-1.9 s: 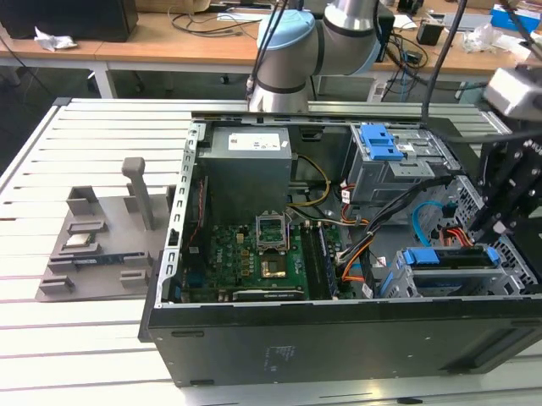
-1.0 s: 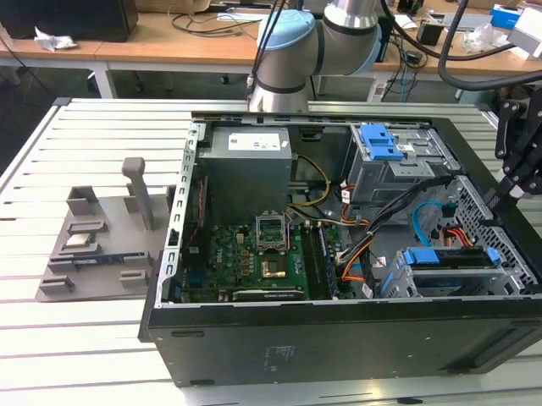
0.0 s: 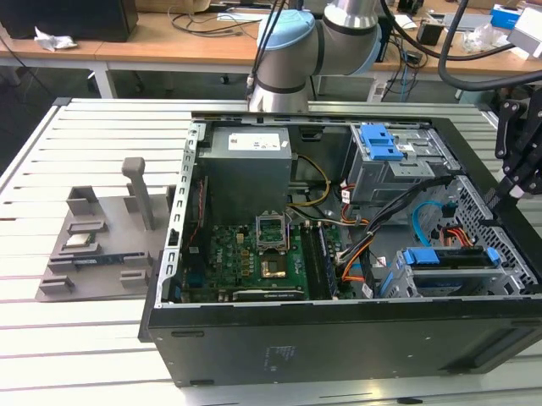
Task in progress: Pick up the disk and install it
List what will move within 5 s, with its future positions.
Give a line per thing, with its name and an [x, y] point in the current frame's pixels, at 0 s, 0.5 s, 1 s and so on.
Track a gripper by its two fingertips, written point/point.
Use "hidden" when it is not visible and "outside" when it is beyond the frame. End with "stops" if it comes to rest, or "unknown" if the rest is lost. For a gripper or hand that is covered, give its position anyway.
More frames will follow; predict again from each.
gripper: [500, 203]/[501, 203] [500, 203]/[500, 203] [499, 203]/[499, 203] [495, 203]/[495, 203] [491, 203]/[492, 204] [486, 203]/[486, 203] [483, 202]/[483, 203] [477, 198]/[477, 199] [467, 198]/[467, 198] stops

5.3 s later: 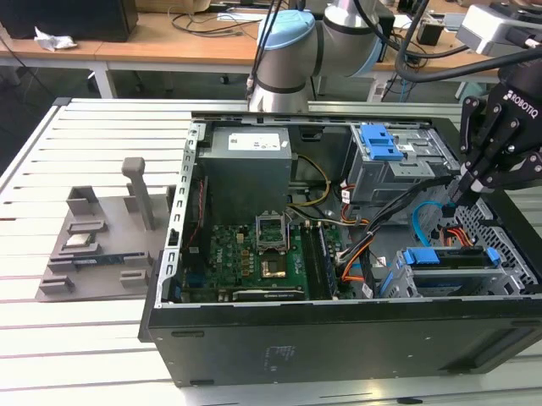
gripper: [465, 198]/[465, 198] [464, 198]/[465, 198] [464, 198]/[464, 198] [464, 198]/[465, 199] [458, 190]/[470, 207] [450, 193]/[462, 209] [447, 197]/[459, 212] [446, 198]/[458, 214] [450, 204]/[453, 208] stops

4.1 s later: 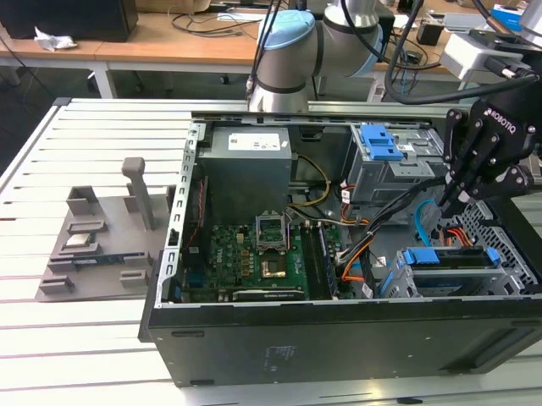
blue SATA cable: [429, 217] [430, 219] [430, 222] [430, 224] [430, 226] [431, 229] [433, 230] [434, 230] stops
gripper: [450, 204]/[453, 208] [450, 204]/[453, 208] [449, 204]/[452, 208] [454, 216]/[456, 220] [454, 225]/[457, 229] [457, 235]/[460, 239] [459, 239]/[462, 243] [458, 243]/[461, 247] [458, 244]/[460, 248] [458, 237]/[465, 247] [462, 224]/[469, 233]

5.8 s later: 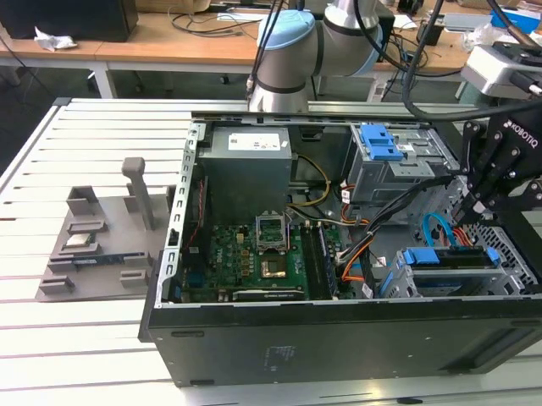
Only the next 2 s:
gripper: [466, 217]/[466, 217] [468, 214]/[469, 214] [471, 210]/[471, 211] [474, 206]/[474, 206] [475, 204]/[475, 205]

